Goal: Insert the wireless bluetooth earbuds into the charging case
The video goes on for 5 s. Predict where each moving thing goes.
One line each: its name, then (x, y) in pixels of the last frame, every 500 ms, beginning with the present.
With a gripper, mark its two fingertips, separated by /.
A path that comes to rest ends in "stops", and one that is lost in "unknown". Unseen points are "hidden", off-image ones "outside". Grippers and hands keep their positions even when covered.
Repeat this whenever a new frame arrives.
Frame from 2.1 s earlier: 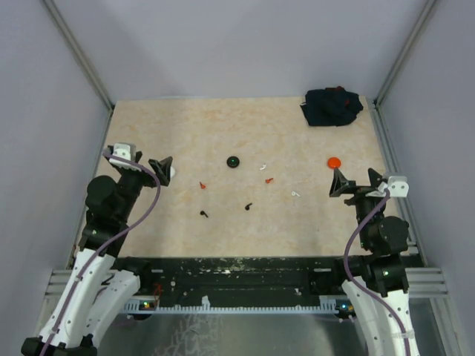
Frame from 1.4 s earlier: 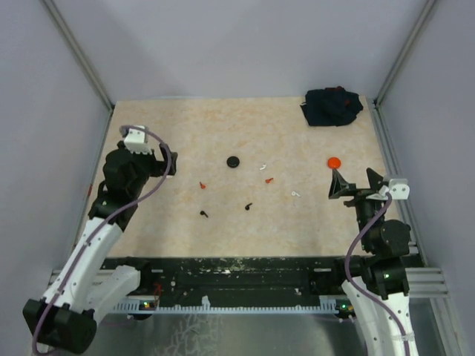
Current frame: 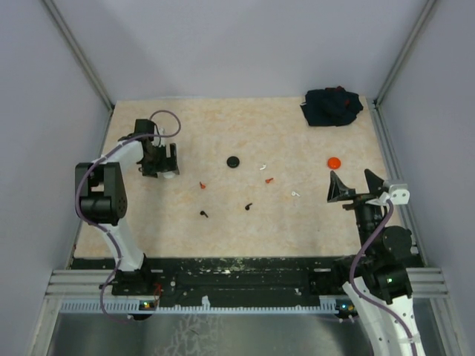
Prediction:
white round charging case: (169, 173) (169, 173) (173, 175) hidden hidden hidden hidden hidden hidden (253, 171) (256, 166)
robot's left gripper: (158, 176)/(178, 173) (161, 174)/(177, 172) (167, 174)/(179, 175) (193, 162)/(204, 167) (215, 157)/(223, 168) (238, 163)/(242, 178) (250, 170)/(250, 185) (254, 174)/(255, 189) (254, 172)/(255, 191) (241, 169)/(252, 195) (228, 169)/(240, 185)
robot's right gripper: (333, 170)/(365, 168) (333, 170)/(366, 168) (334, 170)/(366, 169) (326, 171)/(357, 167) (300, 171)/(327, 163) (273, 167)/(291, 159) (254, 176)/(266, 168) (249, 183)/(256, 177) (250, 182)/(252, 180) (251, 173)/(253, 171) (254, 167)/(256, 164)

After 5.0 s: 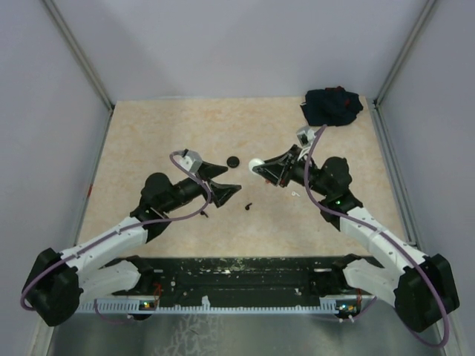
white round charging case: (256, 166) (247, 166) (243, 168) (238, 170) (239, 176) (239, 183) (240, 185) (239, 183) (236, 183) (234, 185) (233, 185)
robot's left gripper: (228, 169)/(240, 185) (237, 168)/(239, 177) (238, 172)/(238, 176) (238, 175)/(239, 176) (236, 181)/(236, 182) (237, 186)/(237, 187) (237, 188)/(237, 190) (229, 174)/(234, 189) (230, 174)/(235, 195) (236, 184)/(237, 194) (237, 187)/(237, 195)
robot's right gripper: (254, 166)/(256, 164) (245, 166)/(247, 164) (241, 169)/(242, 166) (237, 171)/(237, 168) (232, 179)/(233, 170) (235, 185)/(236, 178) (235, 187)/(236, 183) (234, 184)/(234, 179) (231, 184)/(231, 179) (229, 187)/(229, 183) (229, 188)/(228, 184)

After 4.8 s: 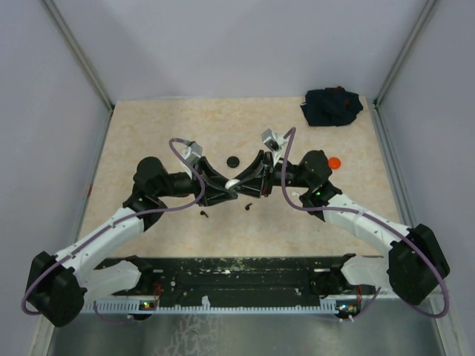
robot's left gripper: (237, 187)/(237, 194) (237, 186)/(237, 195) (237, 188)/(238, 195) (237, 188)/(237, 193) (235, 191)/(235, 195) (234, 195)/(234, 200) stops

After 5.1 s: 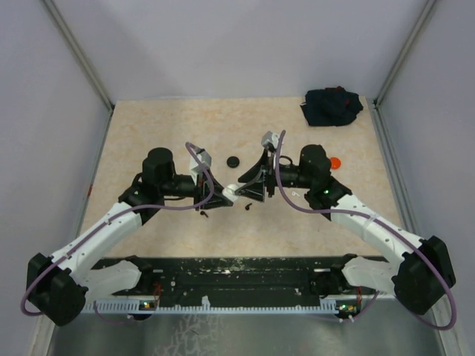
white round charging case: (232, 193) (231, 194) (231, 195) (231, 195) (234, 194) (239, 196) (240, 200) (240, 201) (239, 202) (232, 197) (228, 194)
robot's right gripper: (235, 190)/(238, 179) (237, 189)/(240, 179) (233, 191)/(235, 181) (233, 190)/(234, 187) (237, 188)/(238, 185) (239, 191)/(240, 187) (240, 193)/(241, 190) (240, 194)/(241, 191) (240, 198)/(244, 185) (261, 182)/(273, 173) (288, 193)/(300, 190)

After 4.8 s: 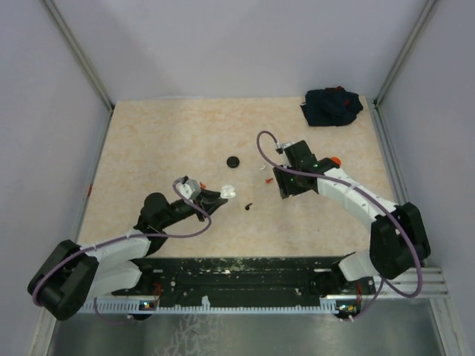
white round charging case: (228, 192) (229, 197) (230, 199) (231, 198) (231, 198) (231, 199) (231, 198) (231, 187) (227, 175) stops
robot's left gripper: (225, 195)/(227, 199) (226, 198)/(229, 202) (227, 200)/(229, 204) (227, 199)/(229, 203) (227, 200)/(229, 204) (228, 200)/(229, 204) (228, 200)/(230, 204) (225, 188)/(228, 192) (226, 176)/(230, 179) (228, 175)/(231, 178) (230, 176)/(233, 180)
robot's right gripper: (282, 194)/(295, 190) (291, 194)/(301, 192) (287, 196)/(295, 195) (283, 197)/(291, 196) (288, 193)/(294, 191) (288, 193)/(293, 192) (287, 193)/(291, 192) (270, 168)/(273, 167) (247, 168)/(250, 165) (242, 166)/(245, 164) (236, 164)/(239, 162)

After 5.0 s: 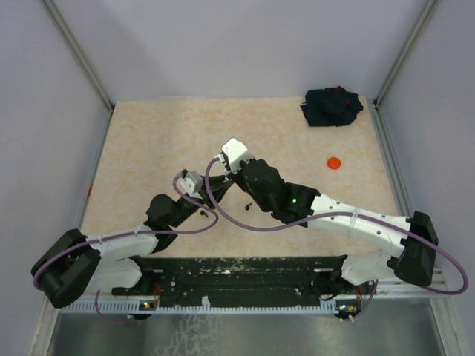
white round charging case: (229, 174) hidden hidden hidden hidden hidden (226, 177) (221, 174) (225, 183) (218, 183) (217, 184)
white earbud: hidden hidden hidden hidden hidden hidden hidden (221, 175) (225, 184) (218, 184) (217, 185)
robot's left gripper: (230, 176)/(233, 180) (229, 176)/(233, 179) (229, 176)/(232, 179) (227, 174)/(231, 178) (228, 176)/(231, 179) (228, 177)/(231, 181) (227, 177)/(230, 181) (219, 177)/(223, 180) (222, 186)/(224, 189) (214, 185)/(217, 188) (212, 185)/(214, 188)
robot's right gripper: (236, 164)/(239, 162) (234, 167)/(237, 165) (232, 171)/(235, 168) (226, 173)/(230, 170) (230, 172)/(233, 171) (230, 171)/(237, 169) (229, 170)/(248, 165) (228, 165)/(247, 158) (244, 171)/(260, 163) (266, 162)/(278, 158) (265, 168)/(273, 166)

